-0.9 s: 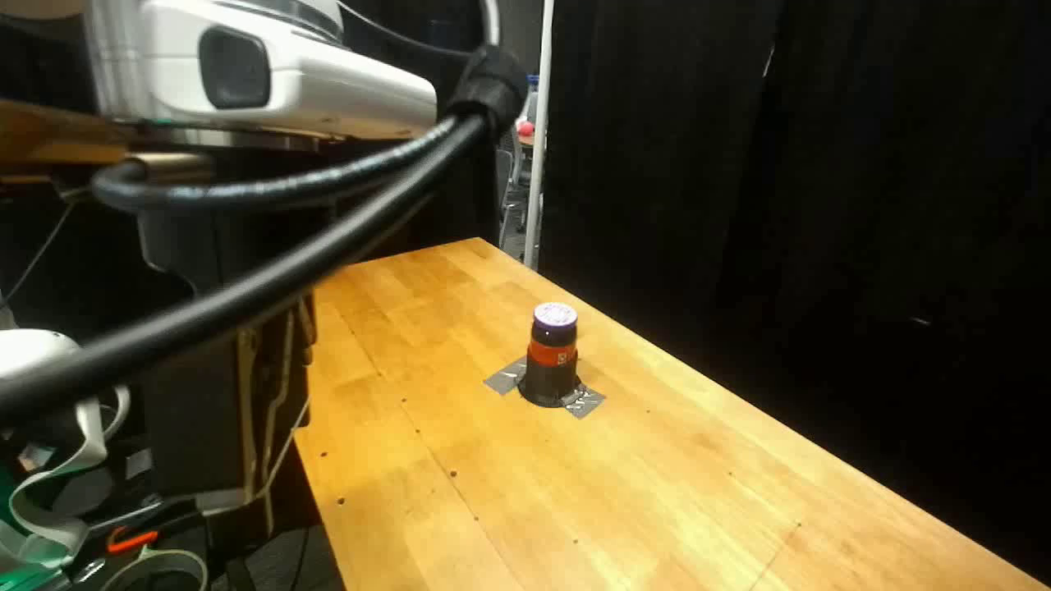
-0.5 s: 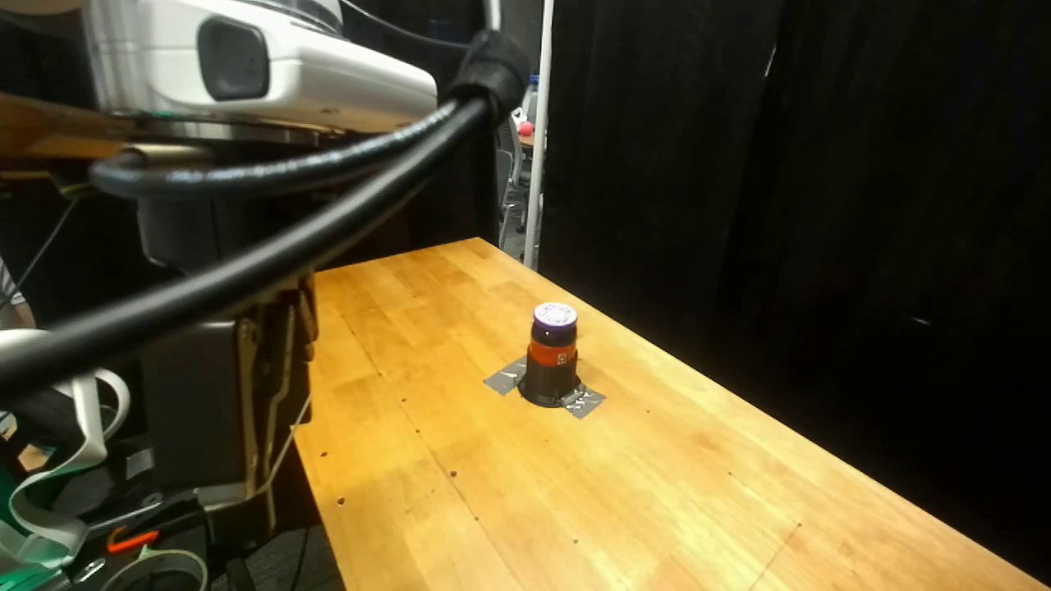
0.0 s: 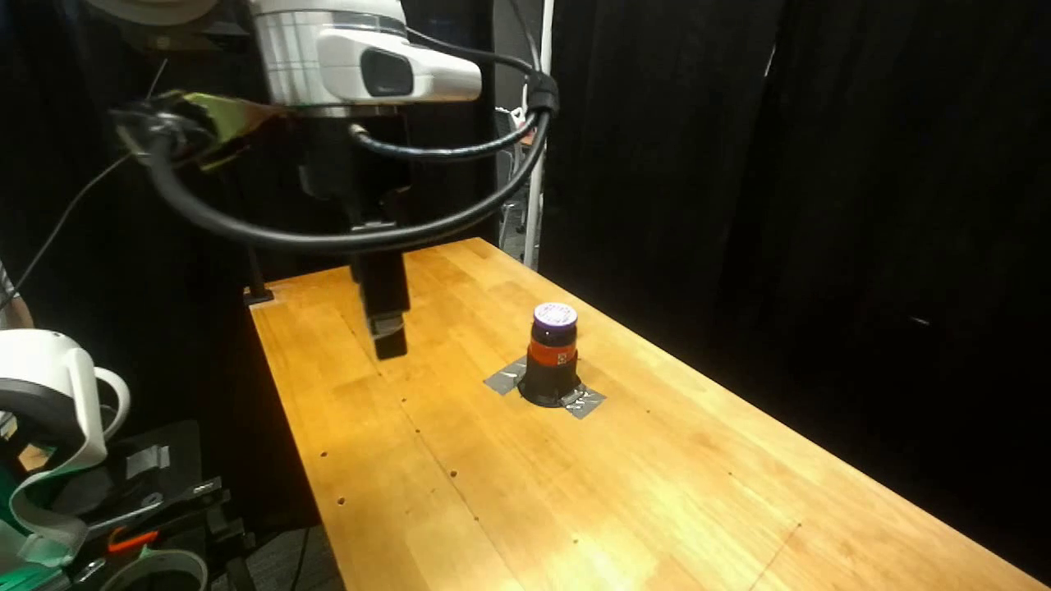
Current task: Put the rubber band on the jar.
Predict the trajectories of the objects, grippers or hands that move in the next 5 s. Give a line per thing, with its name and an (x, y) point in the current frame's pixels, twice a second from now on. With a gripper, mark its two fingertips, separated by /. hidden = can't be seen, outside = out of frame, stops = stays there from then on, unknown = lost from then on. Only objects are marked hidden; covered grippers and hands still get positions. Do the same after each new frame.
thin tan rubber band: (378, 312) (452, 296) (525, 281) (553, 298) (575, 314) (567, 321) (558, 328) (549, 337) stops
gripper: (393, 358)/(378, 313) (476, 287)/(450, 257) (540, 300)/(512, 273) (579, 318)/(549, 291) (594, 342)/(563, 315) (581, 349)/(552, 321) (569, 352)/(542, 320) (554, 360)/(530, 324) (540, 386)/(518, 348) (536, 389)/(527, 372) (521, 358)/(519, 356)

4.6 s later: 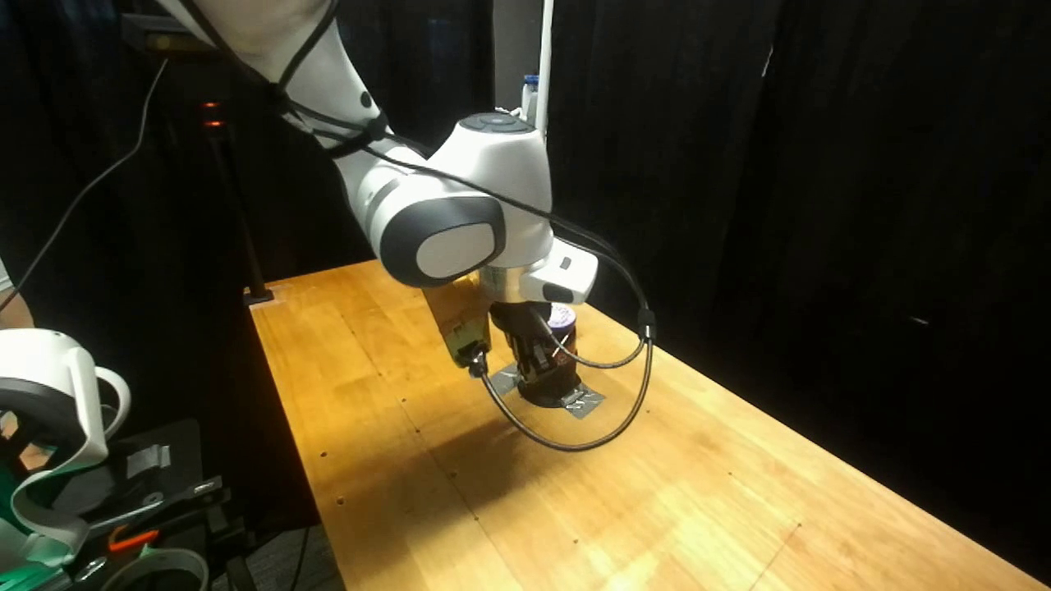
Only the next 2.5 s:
gripper: (532, 387)/(525, 375) (519, 347)/(516, 344) (514, 347)/(511, 344) (515, 346)/(511, 343) (536, 321)/(533, 319) (542, 355)/(519, 337)

